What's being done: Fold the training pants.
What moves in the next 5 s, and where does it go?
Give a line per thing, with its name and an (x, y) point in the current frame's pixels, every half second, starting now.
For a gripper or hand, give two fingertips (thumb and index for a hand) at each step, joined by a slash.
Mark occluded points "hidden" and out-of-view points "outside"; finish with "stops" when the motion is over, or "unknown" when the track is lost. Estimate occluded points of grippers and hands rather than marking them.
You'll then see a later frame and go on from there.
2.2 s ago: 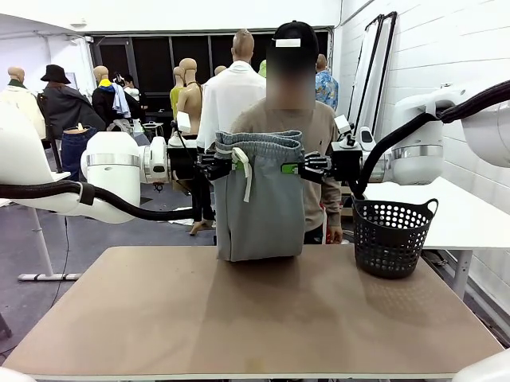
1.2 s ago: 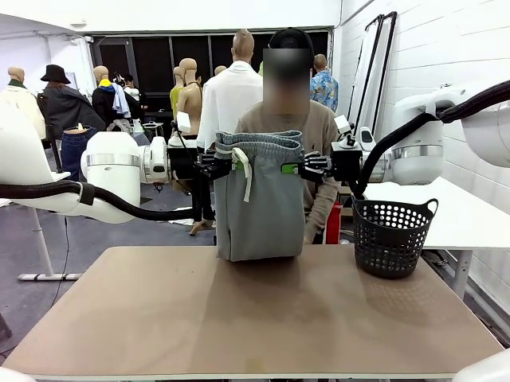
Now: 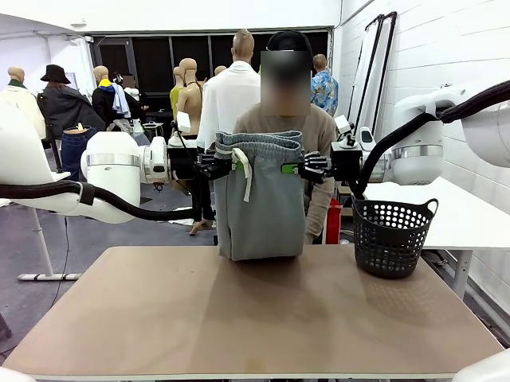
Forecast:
gray drawstring training pants: (260, 196) (260, 191) (261, 193) (261, 196) (261, 196) (260, 194) (262, 203) (264, 203) (262, 199) (260, 194) (264, 212)
hand on the right: (292, 244)/(291, 251) (292, 218)/(287, 225) (291, 181)/(285, 188) outside outside outside outside outside outside (292, 187)/(286, 195) outside

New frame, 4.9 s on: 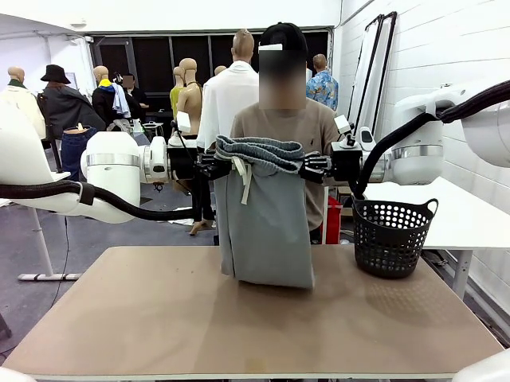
hand on the right: outside outside outside (282, 149)/(279, 145) (286, 149)/(280, 144) (288, 148)/(282, 145) (288, 147)/(282, 144) (297, 151)/(292, 146) (294, 153)/(289, 148) (291, 150)/(285, 146) (287, 134)/(281, 132)

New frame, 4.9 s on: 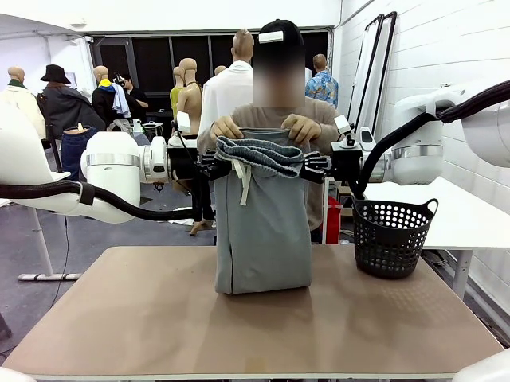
hand on the left: (239, 133)/(242, 138) (237, 130)/(234, 138) (255, 130)/(253, 127) (261, 135)/(260, 132) (260, 142)/(259, 150) (262, 144)/(261, 155) (266, 143)/(264, 152) (270, 142)/(266, 149) stops
hand on the right: (287, 134)/(281, 131) (286, 135)/(280, 138) (282, 143)/(278, 144) (282, 145)/(277, 144) (284, 142)/(278, 138) (283, 141)/(277, 139) (281, 140)/(275, 143) (279, 140)/(272, 147) (294, 167)/(291, 174) (314, 201)/(314, 207) (329, 229)/(333, 234)

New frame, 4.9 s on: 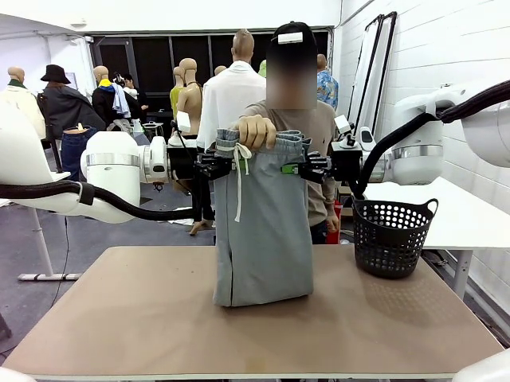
hand on the right: (329, 228)/(333, 233) (330, 230)/(333, 235) (329, 233)/(332, 238) (328, 238)/(332, 242) stops
robot's left gripper: (247, 163)/(247, 163) (247, 163)/(247, 163) (247, 163)/(247, 163) (247, 165)/(246, 164) (246, 170)/(244, 162) (239, 172)/(235, 158) (227, 173)/(222, 158) (220, 174)/(214, 159) (220, 174)/(214, 159) (222, 175)/(216, 161) (225, 176)/(220, 162)
robot's right gripper: (283, 167)/(283, 168) (283, 167)/(283, 168) (283, 167)/(283, 168) (283, 167)/(283, 168) (286, 163)/(286, 171) (293, 160)/(293, 172) (305, 158)/(303, 168) (310, 159)/(308, 169) (312, 158)/(309, 169) (311, 160)/(309, 170) (310, 162)/(308, 171)

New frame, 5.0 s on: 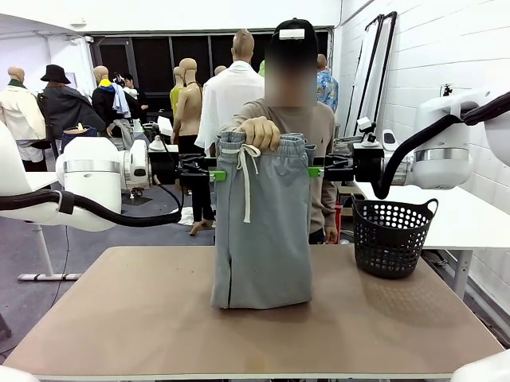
robot's left gripper: (225, 176)/(220, 162) (226, 176)/(222, 162) (230, 174)/(225, 160) (232, 172)/(227, 158) (232, 171)/(228, 157) (238, 170)/(234, 156) (241, 173)/(240, 160) (236, 169)/(236, 156) (240, 174)/(241, 162) (247, 175)/(247, 163) (251, 175)/(250, 162)
robot's right gripper: (310, 162)/(308, 171) (313, 160)/(313, 167) (316, 165)/(317, 172) (311, 168)/(312, 175) (306, 170)/(307, 177) (303, 166)/(304, 172) (298, 163)/(300, 170) (297, 164)/(299, 170) (295, 163)/(297, 170) (291, 165)/(293, 171) (282, 170)/(286, 177)

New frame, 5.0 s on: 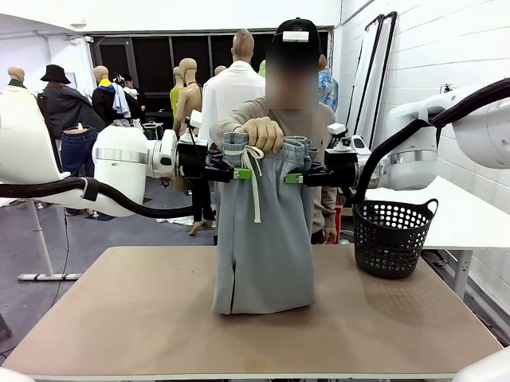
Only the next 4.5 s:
hand on the left: (280, 143)/(276, 153) (278, 142)/(275, 151) (277, 141)/(273, 149) (280, 135)/(278, 143) (280, 137)/(278, 145) (281, 137)/(279, 146) (288, 133)/(282, 128) outside outside outside
robot's left gripper: (251, 175)/(250, 162) (250, 175)/(249, 161) (252, 171)/(250, 161) (253, 157)/(252, 154) (254, 163)/(254, 162) stops
robot's right gripper: (282, 170)/(286, 177) (281, 168)/(284, 176) (278, 167)/(280, 172) stops

